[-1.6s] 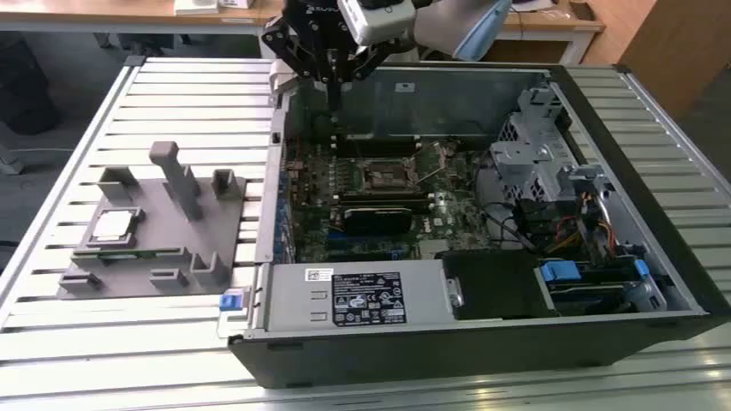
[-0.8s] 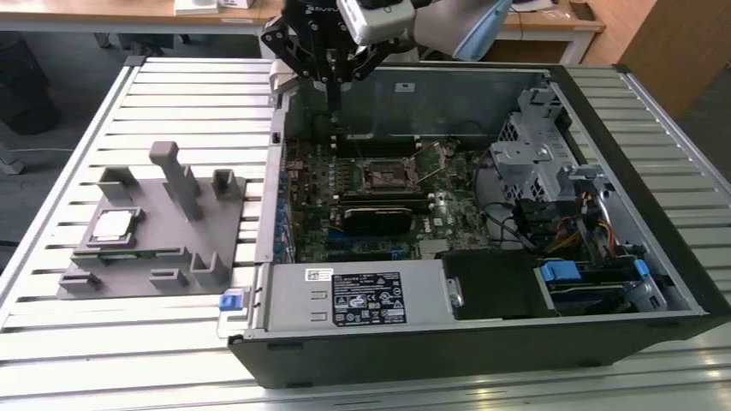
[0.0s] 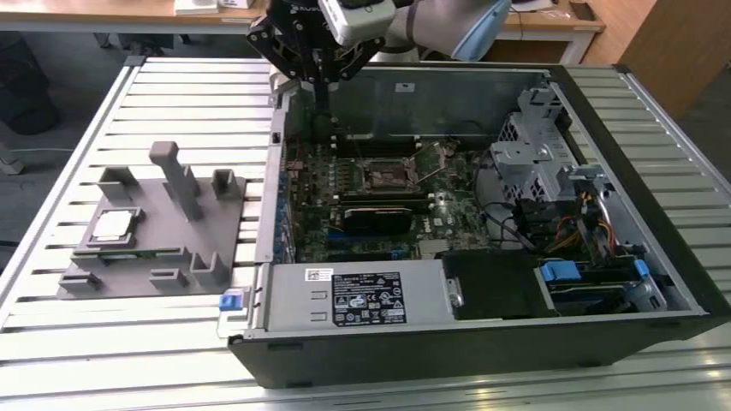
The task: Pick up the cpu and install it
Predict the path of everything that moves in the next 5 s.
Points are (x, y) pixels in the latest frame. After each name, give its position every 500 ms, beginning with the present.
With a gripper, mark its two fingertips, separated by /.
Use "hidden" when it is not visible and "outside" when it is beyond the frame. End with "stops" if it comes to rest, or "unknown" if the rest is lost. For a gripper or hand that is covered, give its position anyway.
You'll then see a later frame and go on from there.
gripper: (325, 113)/(324, 113) (316, 113)/(315, 113) (309, 113)/(309, 113) (304, 113)/(303, 113) (299, 114)/(298, 114) (294, 114)/(294, 114) (290, 114)/(289, 114) (285, 114)/(285, 114) (281, 115)/(280, 115) (277, 115)/(276, 115) (273, 115)/(272, 115)

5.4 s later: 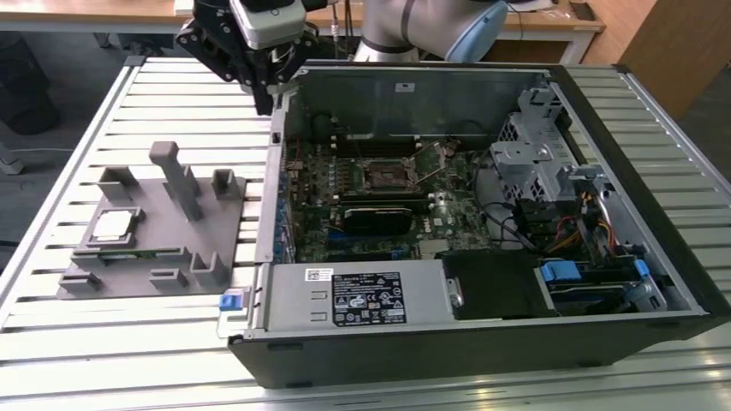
gripper: (269, 115)/(269, 115) (265, 116)/(264, 116) (260, 116)/(259, 116) (255, 116)/(254, 116) (250, 117)/(249, 117) (245, 117)/(244, 117) (240, 117)/(240, 117) (235, 118)/(234, 118) (227, 118)/(227, 118) (220, 118)/(219, 118) (213, 119)/(213, 119)

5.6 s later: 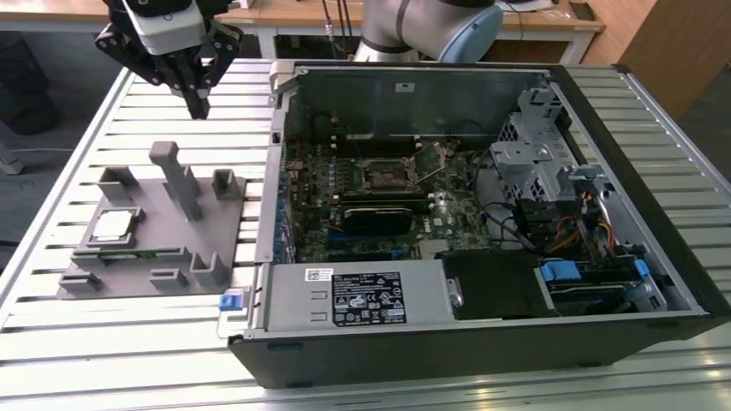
gripper: (206, 119)/(205, 119) (200, 119)/(200, 119) (194, 120)/(194, 120) (189, 120)/(188, 120) (183, 120)/(182, 120) (178, 120)/(177, 120) (172, 121)/(171, 121) (161, 121)/(160, 121) (146, 122)/(145, 122) (132, 123)/(132, 123) (119, 123)/(118, 123)

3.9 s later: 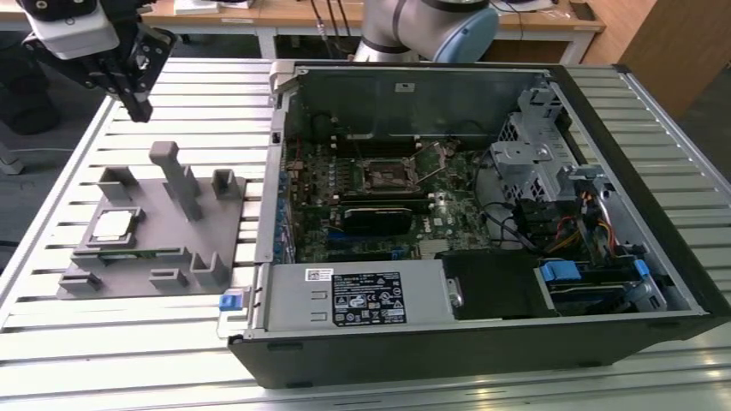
gripper: (149, 122)/(148, 122) (135, 123)/(135, 123) (121, 123)/(121, 123) (107, 124)/(107, 124) (89, 125)/(88, 125) (74, 126)/(73, 126) (59, 127)/(59, 127) (46, 127)/(46, 127) (36, 127)/(35, 127) (34, 129)/(34, 129) (38, 134)/(37, 133)

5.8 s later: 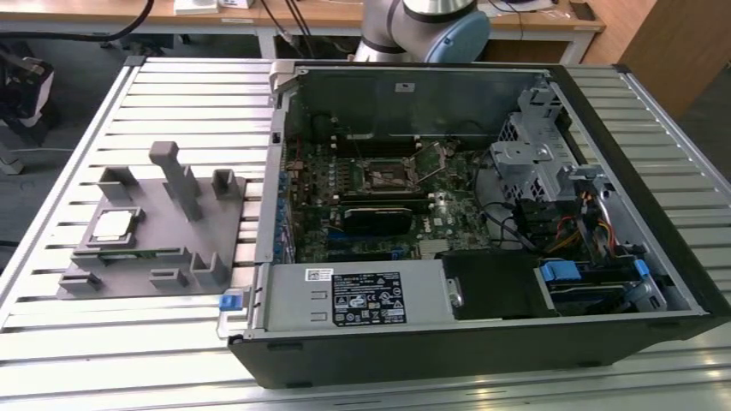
gripper: (45, 144)/(45, 144) (57, 150)/(42, 150) (68, 156)/(35, 155) (78, 159)/(31, 159) (86, 162)/(24, 162) (91, 167)/(25, 166) (94, 171)/(29, 170) (97, 176)/(33, 175) (99, 181)/(36, 180) (103, 186)/(40, 184) (106, 190)/(44, 190)

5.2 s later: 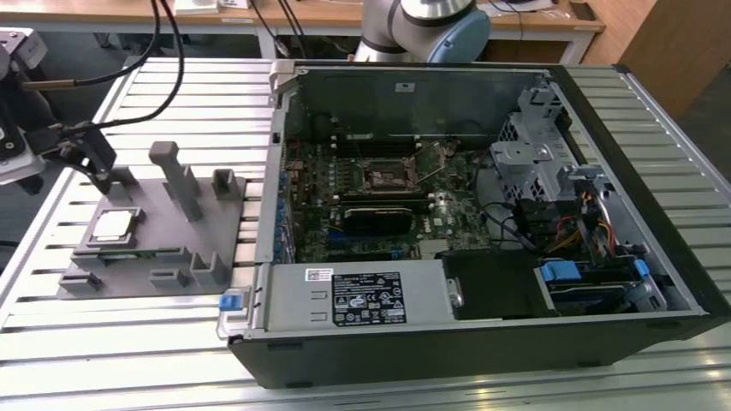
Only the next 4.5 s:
gripper: (108, 192)/(46, 192) (111, 196)/(49, 196) (113, 199)/(52, 199) (117, 204)/(57, 204) (121, 208)/(62, 208) (124, 211)/(66, 212) (125, 214)/(67, 215) (128, 217)/(70, 217) (132, 218)/(75, 219) (134, 220)/(78, 221)

